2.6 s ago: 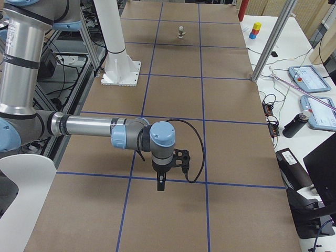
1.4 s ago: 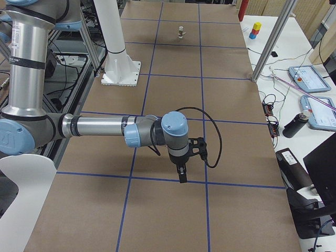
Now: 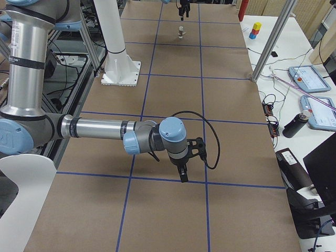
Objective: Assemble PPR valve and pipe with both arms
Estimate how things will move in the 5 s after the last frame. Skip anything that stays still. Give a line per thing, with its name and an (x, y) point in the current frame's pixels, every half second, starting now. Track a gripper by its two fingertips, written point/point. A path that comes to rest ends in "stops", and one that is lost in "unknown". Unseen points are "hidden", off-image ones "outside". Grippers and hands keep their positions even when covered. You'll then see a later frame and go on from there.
white PPR valve: (181, 33) (181, 33) (181, 33) (182, 32) (183, 31) (184, 42) (185, 54) (186, 66) (186, 69) (186, 70) (185, 72)
robot's left gripper: (187, 18)/(182, 21) (184, 26)/(180, 30) (184, 29)/(179, 33) (184, 31)/(182, 33) (185, 30)/(183, 32) (190, 34)/(188, 36) (188, 47)/(186, 50) (189, 63)/(188, 67) (188, 69)/(187, 73) stops

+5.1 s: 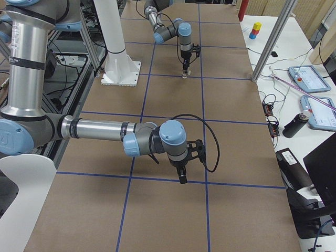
small chrome pipe fitting: hidden hidden hidden hidden (169, 143) (169, 143) (169, 143) (169, 143) (170, 141) (178, 118) (188, 89)
robot's left gripper: (188, 68)/(187, 73) (189, 60)/(187, 67) (192, 32)/(187, 38) (201, 6)/(194, 12) outside/(192, 2) outside/(192, 1) outside/(192, 1) outside/(192, 1) outside/(192, 1) outside/(190, 0) outside
robot's right gripper: (181, 161)/(184, 180) (181, 161)/(184, 179) (182, 152)/(185, 171) (183, 131)/(184, 147) (178, 123)/(180, 138) (170, 131)/(174, 145) (169, 136)/(173, 148) (168, 140)/(170, 146) (169, 140)/(170, 144) (177, 126)/(178, 130) (188, 91)/(188, 94)

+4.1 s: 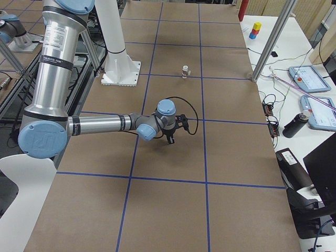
small chrome pipe fitting: (170, 140) (180, 111) (189, 84) (189, 76) (189, 67) (189, 61) (187, 63) stops
robot's left gripper: outside/(191, 2) outside outside stops
robot's right gripper: (169, 139)/(171, 142) (180, 119)/(181, 123) (188, 83)/(188, 86) (190, 63)/(190, 66) (192, 58)/(191, 60) (189, 60)/(188, 63) (188, 61)/(187, 64) stops

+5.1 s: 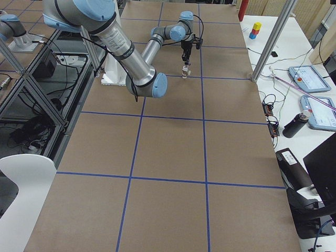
robot's right gripper: (187, 63)/(186, 65) (187, 63)/(186, 65) (187, 63)/(185, 65) (186, 64)/(185, 66) (186, 64)/(185, 66) (186, 64)/(185, 66) (187, 61)/(184, 67) (187, 58)/(184, 65) (194, 68)/(192, 77) (197, 93)/(198, 103) (192, 126)/(196, 138)

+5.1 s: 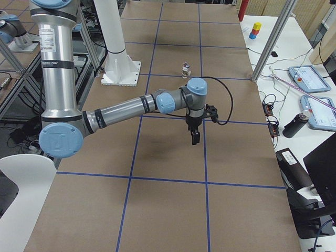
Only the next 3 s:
robot's right gripper: (190, 130)/(194, 144) (172, 158)/(173, 174) (168, 166)/(167, 183) stops

